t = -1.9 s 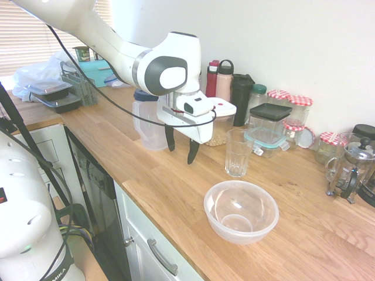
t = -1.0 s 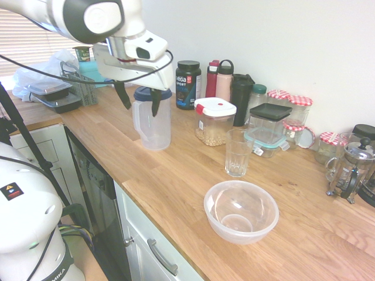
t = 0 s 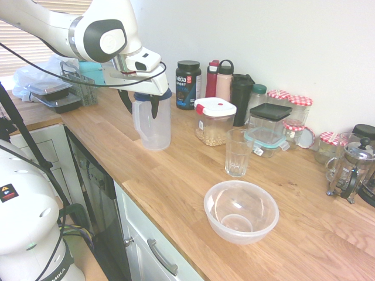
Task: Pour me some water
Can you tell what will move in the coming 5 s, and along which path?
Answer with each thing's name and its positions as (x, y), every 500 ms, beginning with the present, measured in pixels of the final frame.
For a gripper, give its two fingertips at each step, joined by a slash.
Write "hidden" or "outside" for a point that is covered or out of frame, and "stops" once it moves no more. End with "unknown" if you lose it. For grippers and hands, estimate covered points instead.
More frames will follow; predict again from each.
clear plastic pitcher with blue lid: (152, 117) (156, 117) (158, 116) (157, 113) (155, 102) (156, 91) (190, 91) (240, 93) (292, 108) (287, 134) (282, 146)
robot gripper: (132, 114)/(154, 118) (138, 116)/(155, 121) (142, 116)/(152, 119) (141, 113)/(150, 116) (139, 101)/(148, 103) (140, 89)/(150, 92) (188, 89)/(201, 89) (251, 92)/(265, 91) (308, 103)/(321, 101) (301, 122)/(311, 119) (292, 133)/(301, 129)

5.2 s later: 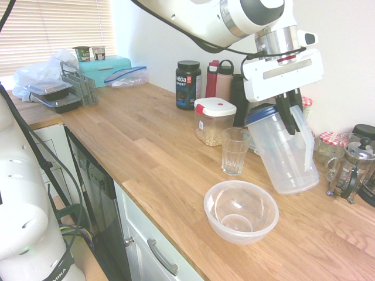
clear plastic pitcher with blue lid: (283, 149) (284, 154) (281, 150) (276, 137) (260, 103) (203, 66) (180, 88) (165, 101) (155, 108) (152, 113) (151, 115)
robot gripper: (292, 135)/(302, 131) (291, 137)/(300, 133) (285, 131)/(294, 127) (280, 119)/(289, 114) (268, 86)/(279, 82) (206, 55)/(218, 53) (169, 83)/(179, 84) (150, 98)/(159, 101) (141, 105)/(149, 108) (138, 111)/(146, 114) (134, 114)/(145, 117)

